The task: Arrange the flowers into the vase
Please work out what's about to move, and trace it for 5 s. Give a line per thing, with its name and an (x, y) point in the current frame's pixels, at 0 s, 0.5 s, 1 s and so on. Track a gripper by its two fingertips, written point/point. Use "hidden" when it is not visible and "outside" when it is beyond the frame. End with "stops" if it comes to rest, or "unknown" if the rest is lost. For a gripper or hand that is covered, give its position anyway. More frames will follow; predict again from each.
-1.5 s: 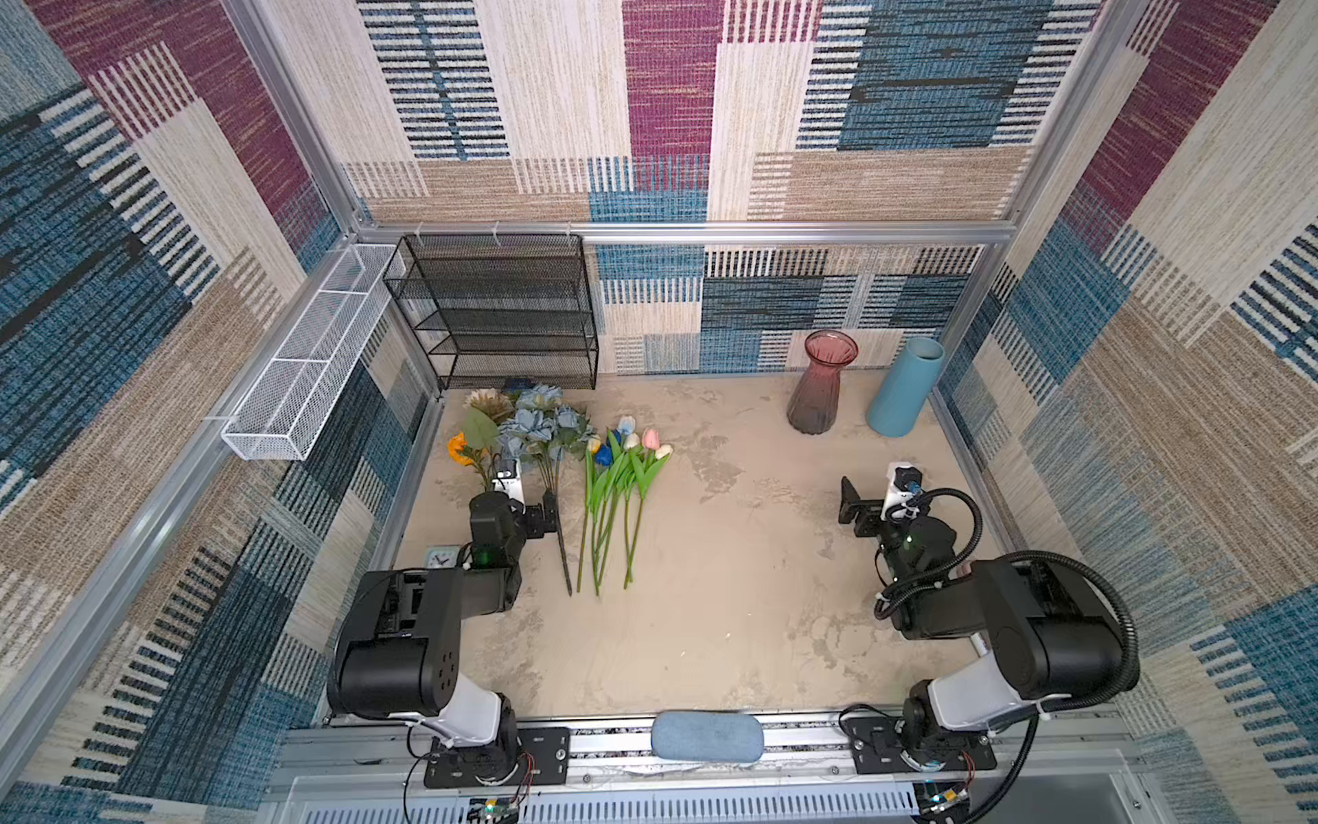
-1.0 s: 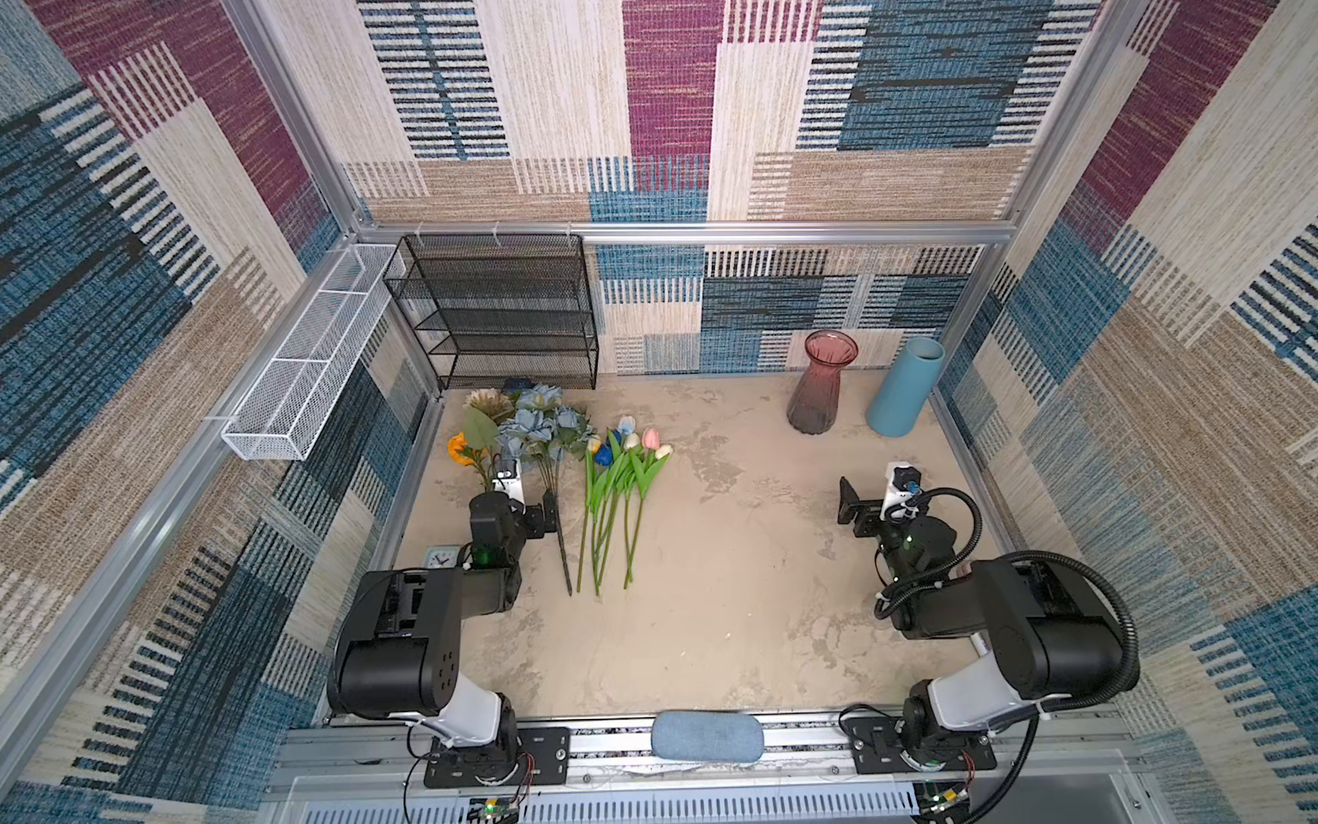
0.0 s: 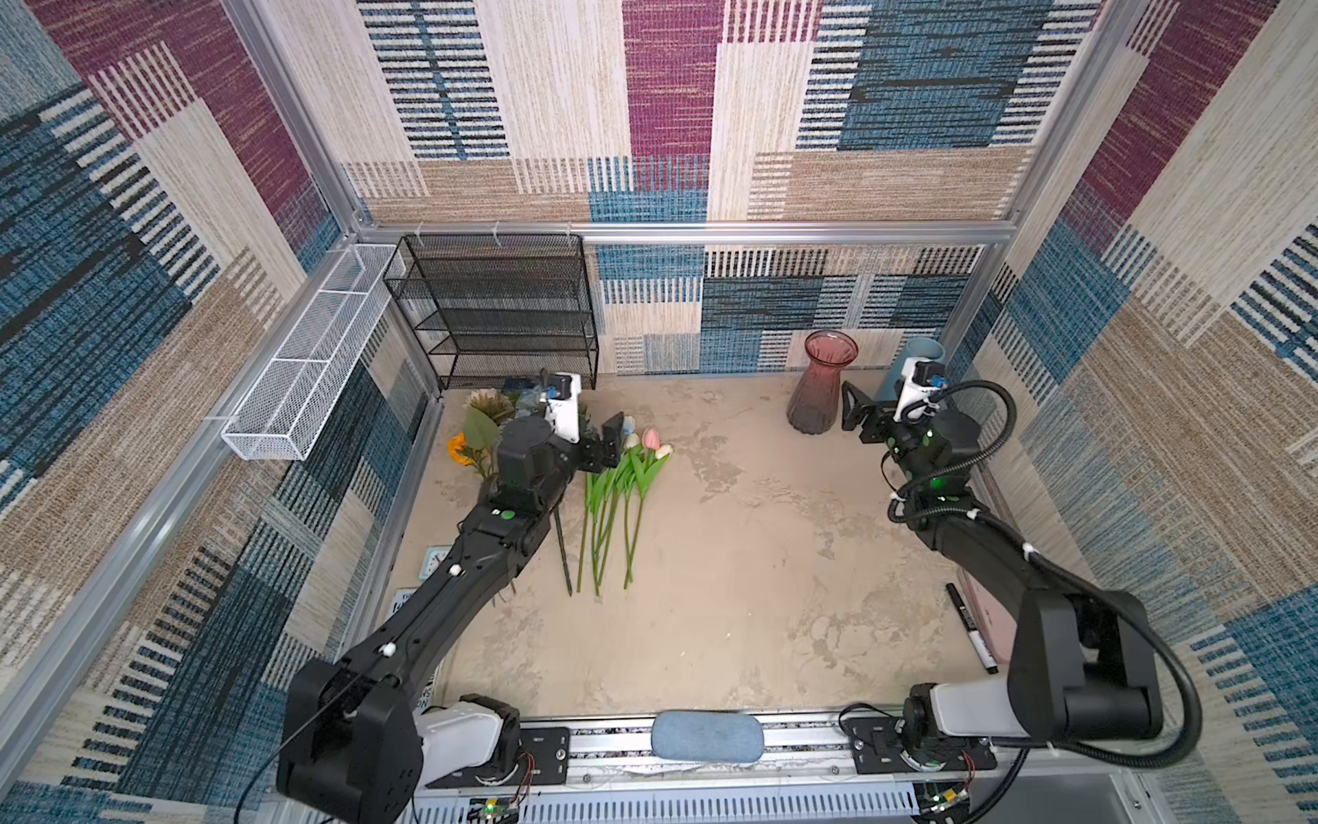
red glass vase: (820, 383) (820, 383) (820, 383) (820, 383) (820, 383) (819, 382) (795, 402) (740, 460) (712, 490) stops
left gripper: (620, 412)/(622, 418) (641, 430)/(643, 436) (663, 448)/(665, 454) (661, 453)/(663, 459) (658, 453)/(660, 459) (656, 453)/(658, 459) (647, 456)/(650, 462) (628, 464)/(633, 468) (623, 474)/(631, 478) (630, 478)/(640, 482) (644, 488)/(656, 492)
right gripper: (844, 381)/(851, 381) (822, 375)/(843, 371) (799, 368)/(836, 360) (801, 365)/(838, 358) (799, 365)/(836, 358) (797, 364)/(835, 358) (776, 386)/(811, 379) (718, 451)/(753, 436) (690, 487)/(728, 463) (698, 496)/(738, 463) (735, 513)/(771, 466)

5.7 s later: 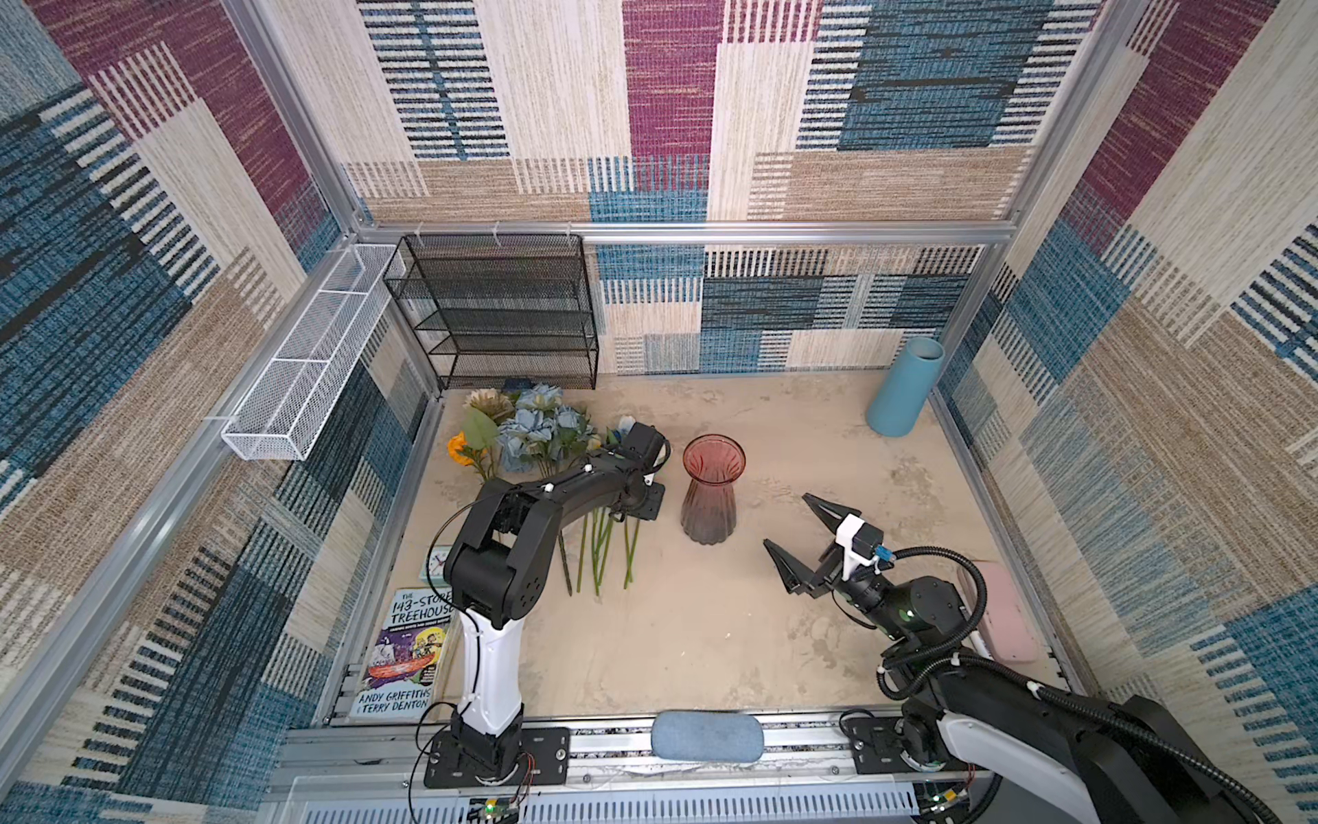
pink tulip: (640, 501) (634, 501) (643, 435) (676, 358) (707, 373) (714, 423) (719, 458) (732, 463) (734, 472) stops
left gripper: (636, 503)/(651, 507) (636, 501)/(640, 503) (638, 445)/(643, 447) (681, 376)/(687, 379) (713, 387)/(719, 391) (717, 426)/(724, 431) (715, 448)/(726, 456) (687, 442)/(708, 456) (627, 440)/(645, 446) (622, 482)/(638, 488) (621, 497)/(635, 501)

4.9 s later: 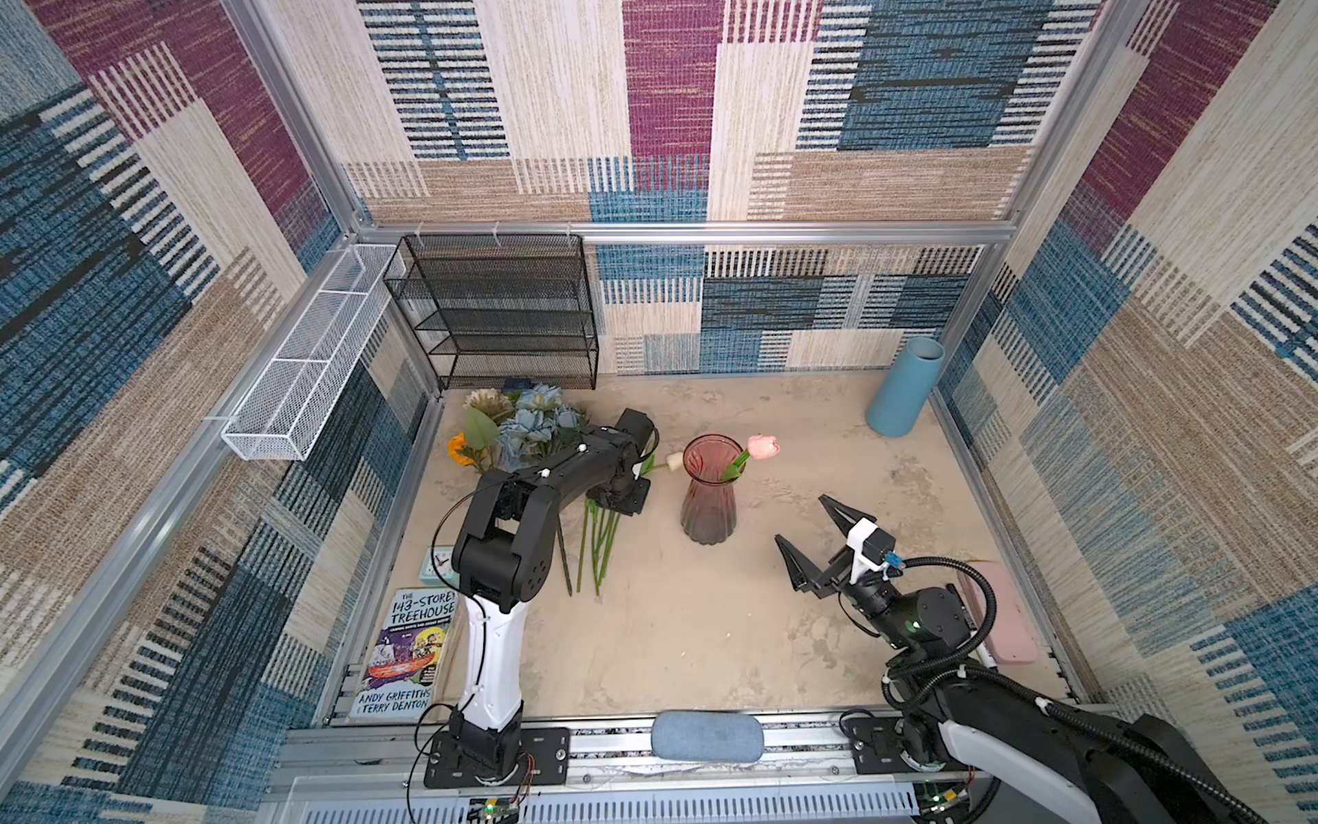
white tulip: (632, 511) (639, 491) (645, 471) (651, 438) (665, 377) (701, 366) (728, 396) (729, 432) (734, 454) stops
left gripper: (620, 501)/(634, 505) (626, 485)/(637, 488) (633, 469)/(639, 471) (635, 446)/(640, 448) (649, 396)/(654, 399) (686, 382)/(690, 386) (710, 406)/(714, 410) (709, 431)/(715, 437) (693, 437)/(705, 445) (641, 427)/(664, 437) (594, 448)/(612, 453)

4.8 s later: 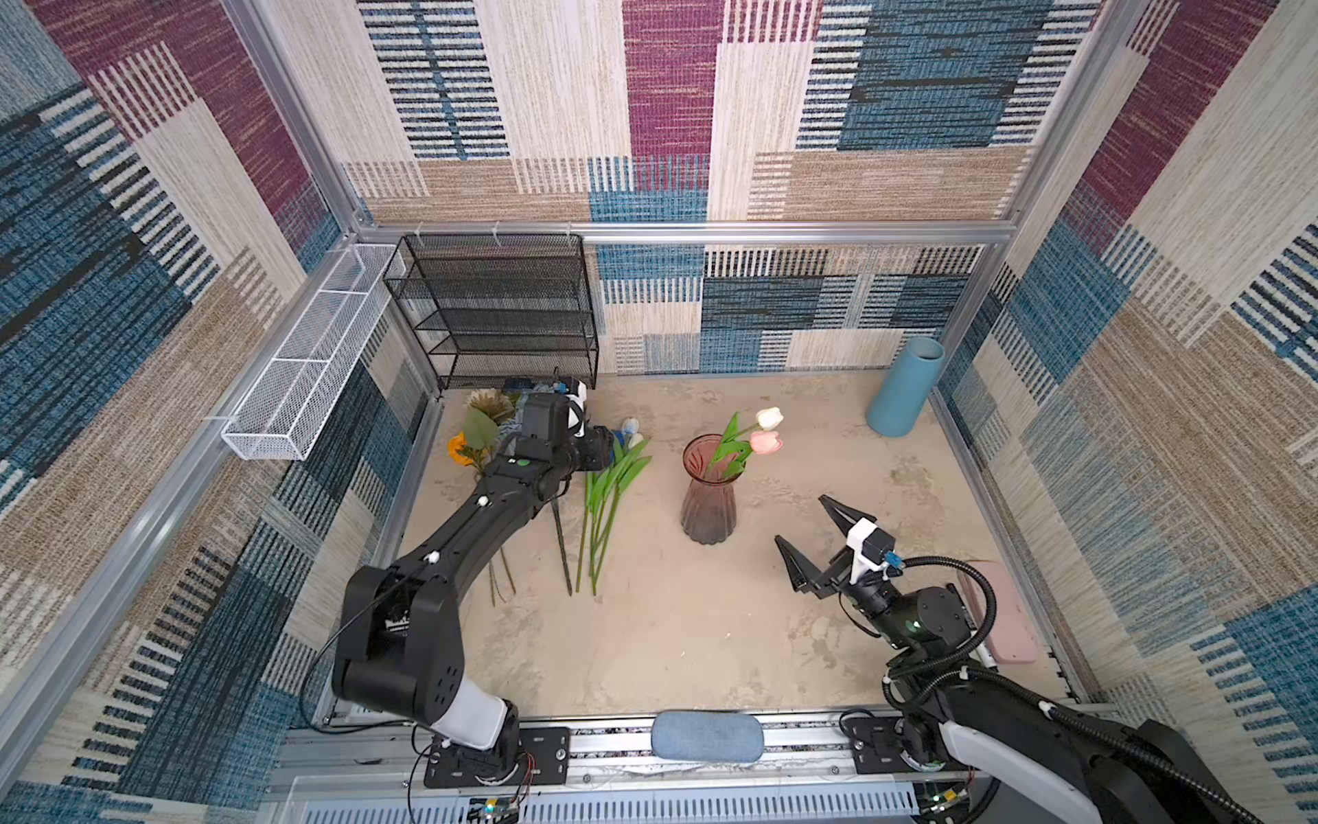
cream tulip: (614, 503) (614, 503) (614, 503) (614, 503) (621, 496) (627, 471) (644, 444) (645, 463) (642, 491) (640, 507) (640, 509)
pale blue tulip: (616, 484) (616, 484) (616, 484) (616, 484) (618, 477) (623, 446) (635, 407) (639, 433) (640, 469) (642, 487) (643, 488)
left gripper: (593, 433)/(612, 439) (597, 470)/(613, 475) (605, 493)/(620, 497) (612, 496)/(619, 499) (619, 489)/(623, 491) (623, 461)/(628, 464) (637, 452)/(642, 456) (634, 467)/(640, 469) (630, 482)/(640, 486) (627, 490)/(642, 494) (626, 502)/(641, 506)

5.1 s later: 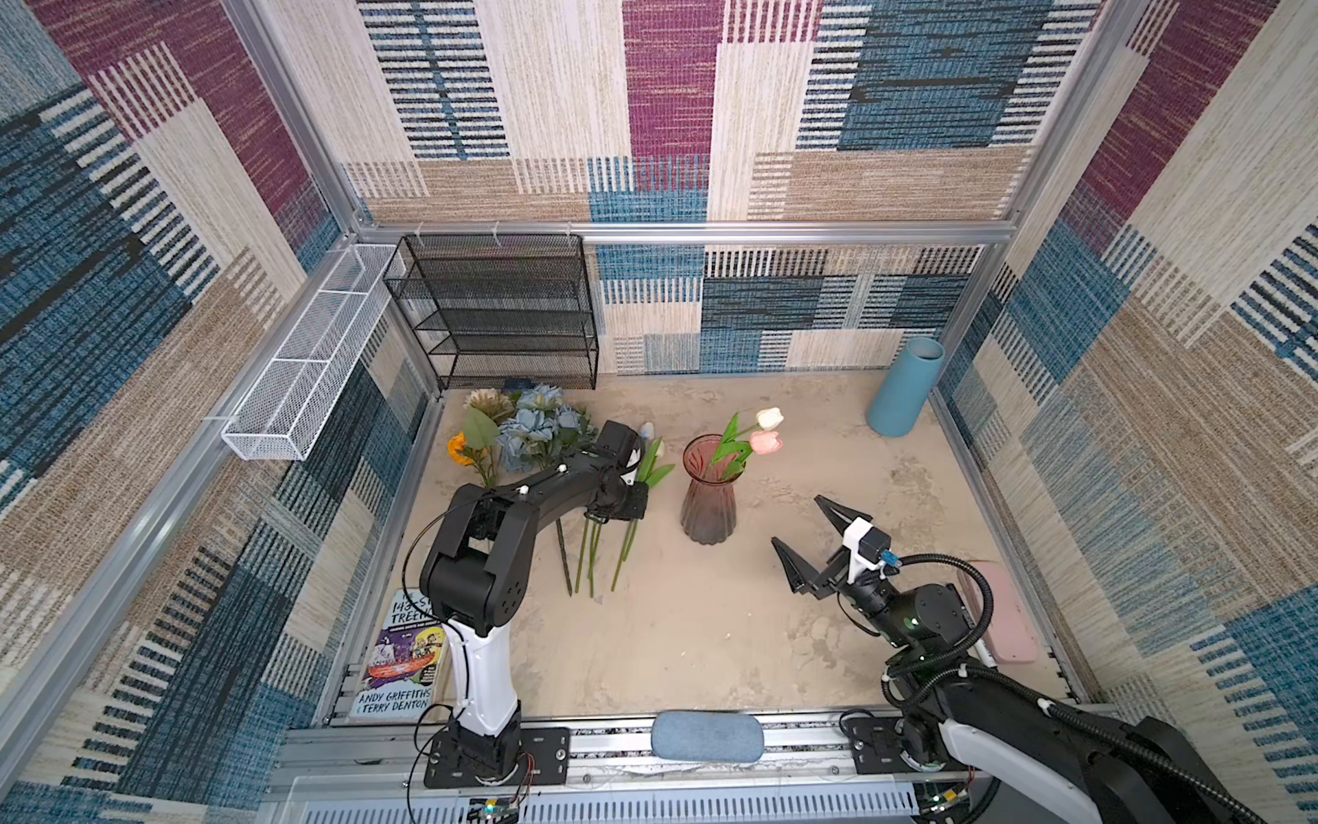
cream tulip: (640, 509) (638, 509) (638, 485) (651, 433) (706, 359) (722, 389) (711, 449) (702, 472) stops
left gripper: (626, 505)/(640, 509) (632, 509)/(638, 511) (634, 488)/(638, 490) (640, 448)/(644, 452) (696, 382)/(702, 386) (713, 407)/(719, 411) (708, 445)/(719, 451) (682, 453)/(700, 466) (632, 490)/(651, 501) (589, 484)/(605, 488) (585, 499)/(599, 503)

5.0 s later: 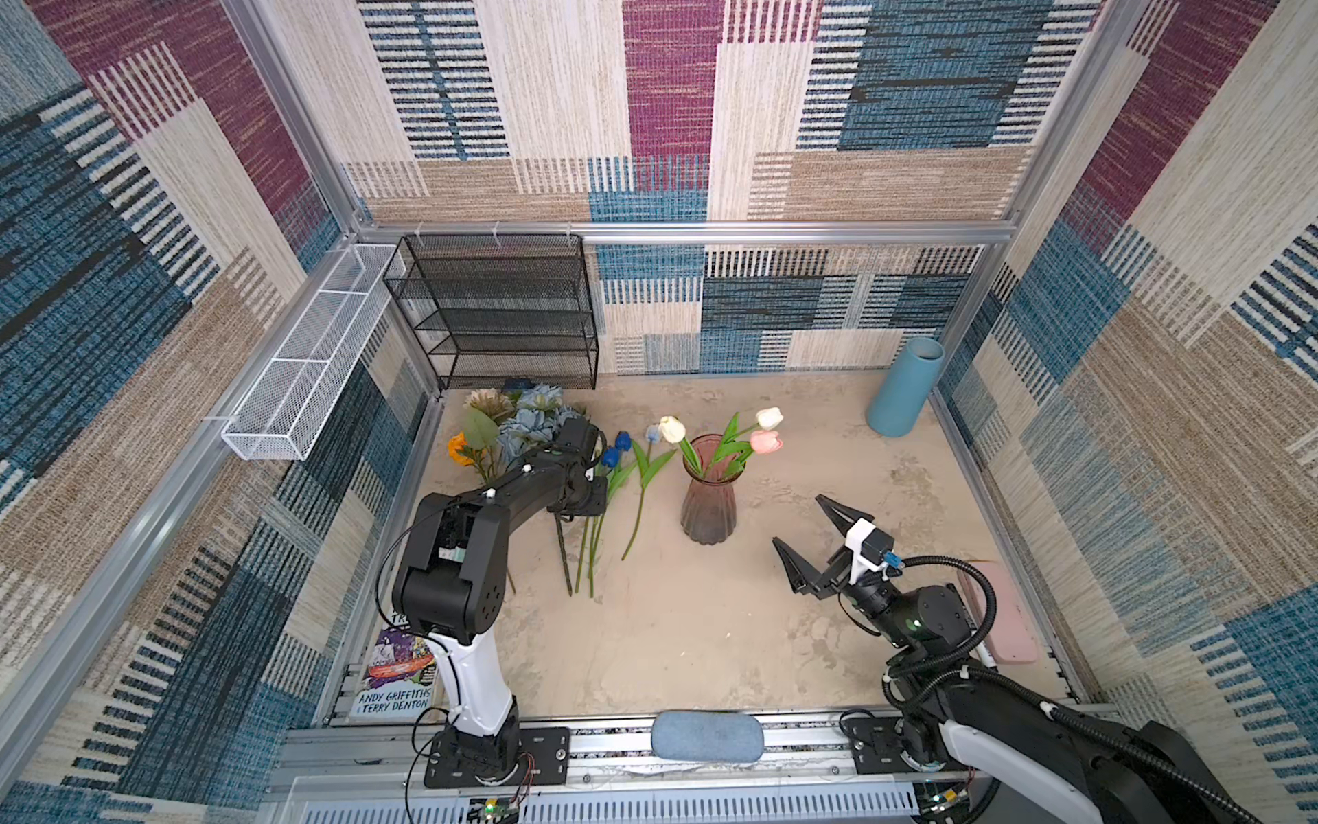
pale yellow tulip: (589, 509) (589, 509) (587, 499) (593, 463) (637, 420) (689, 378) (725, 363) (732, 375) (731, 381) (731, 375) (729, 400)
left gripper: (585, 499)/(599, 503) (589, 505)/(597, 507) (587, 494)/(591, 496) (593, 468)/(597, 470) (634, 439)/(640, 442) (686, 403)/(692, 407) (721, 385)/(726, 389) (725, 390)/(729, 394) (723, 394)/(727, 398) (723, 386)/(727, 390) (725, 406)/(729, 410)

